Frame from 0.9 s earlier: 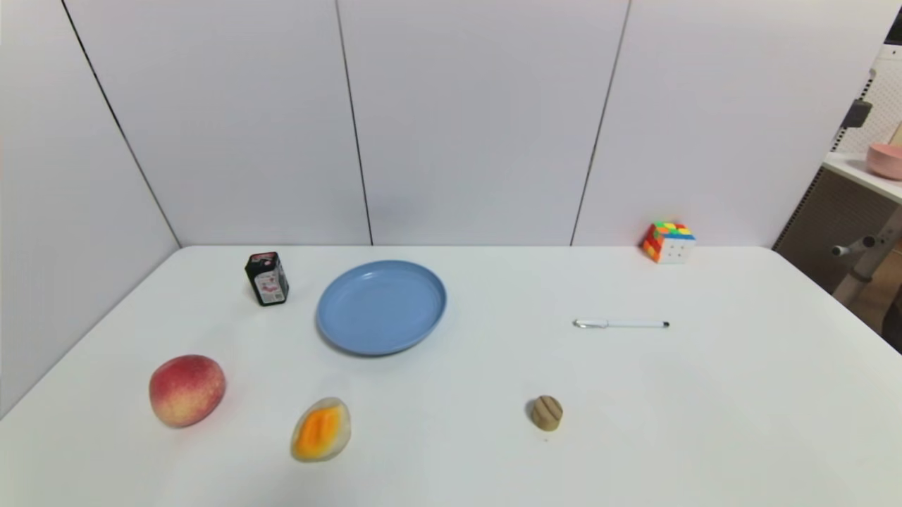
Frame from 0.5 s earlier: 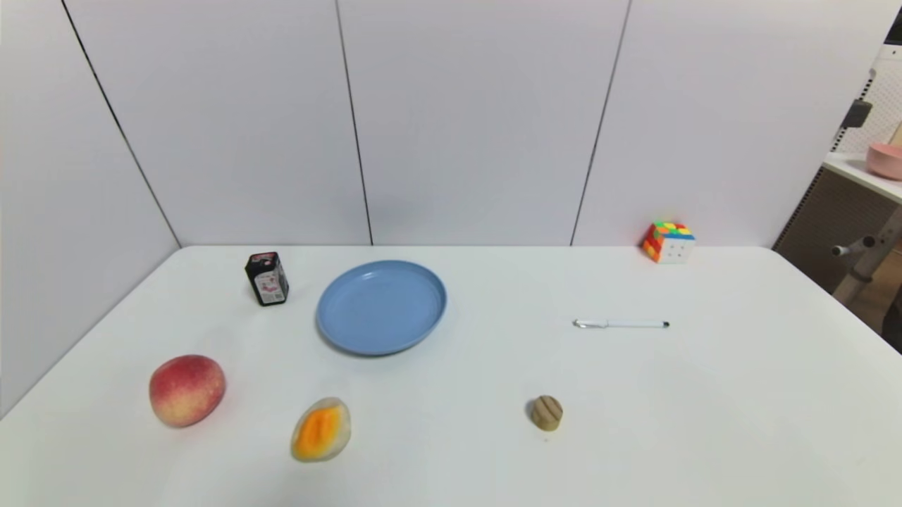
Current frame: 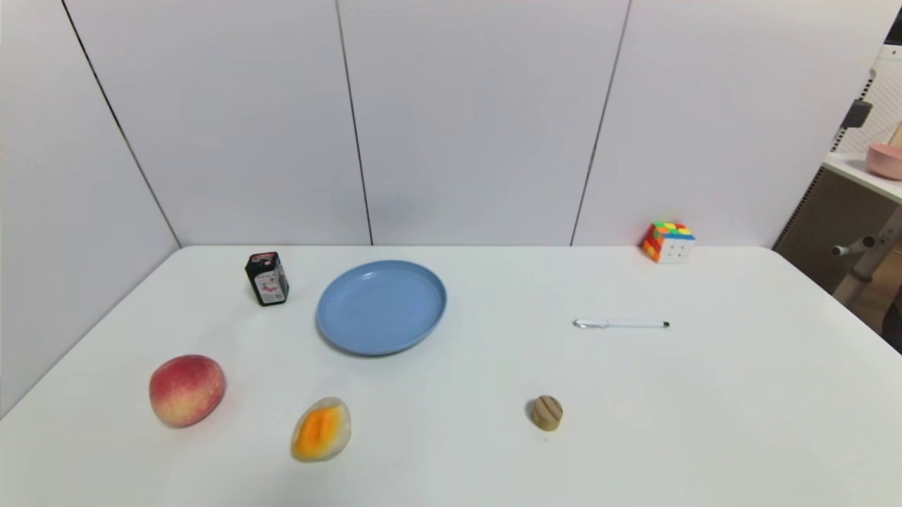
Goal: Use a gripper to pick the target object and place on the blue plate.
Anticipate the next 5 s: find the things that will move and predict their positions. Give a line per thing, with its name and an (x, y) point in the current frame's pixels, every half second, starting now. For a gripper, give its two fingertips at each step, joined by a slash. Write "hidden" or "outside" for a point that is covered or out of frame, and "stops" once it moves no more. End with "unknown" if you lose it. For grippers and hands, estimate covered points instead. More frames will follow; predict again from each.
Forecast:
red-yellow peach: (187, 390) (187, 390) (187, 390) (187, 390) (187, 390) (187, 390) (187, 390) (188, 391) (191, 391) (198, 386) (259, 324)
robot's left gripper: outside outside/(78, 480) (44, 389)/(126, 448) (71, 376)/(141, 430) (106, 355)/(170, 396) (130, 368)/(188, 406) (146, 364)/(201, 400) (154, 368)/(207, 403) (168, 376)/(204, 402) (182, 372)/(215, 398) (249, 308)/(282, 332)

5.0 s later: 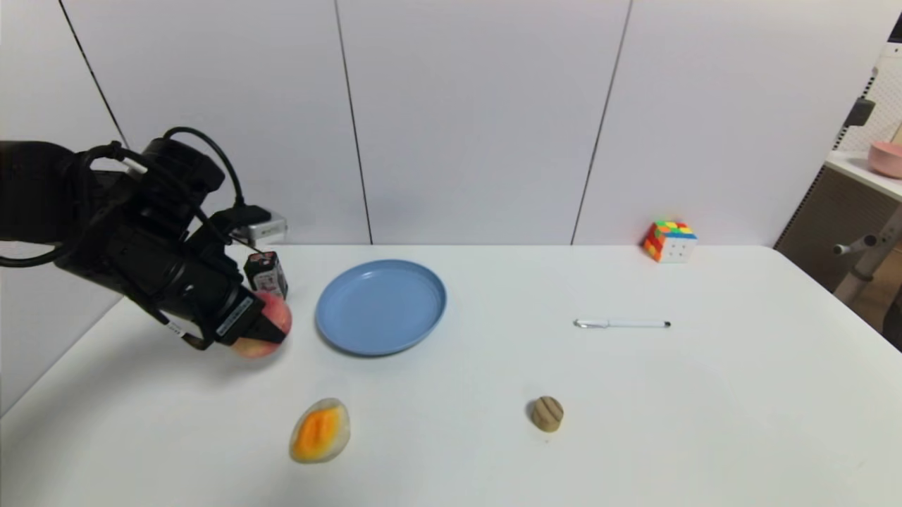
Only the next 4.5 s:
red-yellow peach: (259, 324) (302, 314) (344, 304) (383, 294) stops
robot's left gripper: (249, 308)/(282, 332) (339, 275)/(368, 299) (374, 277)/(402, 303) (371, 274)/(406, 305) (321, 271)/(366, 310) (160, 381)/(227, 440) (41, 496)/outside outside outside outside

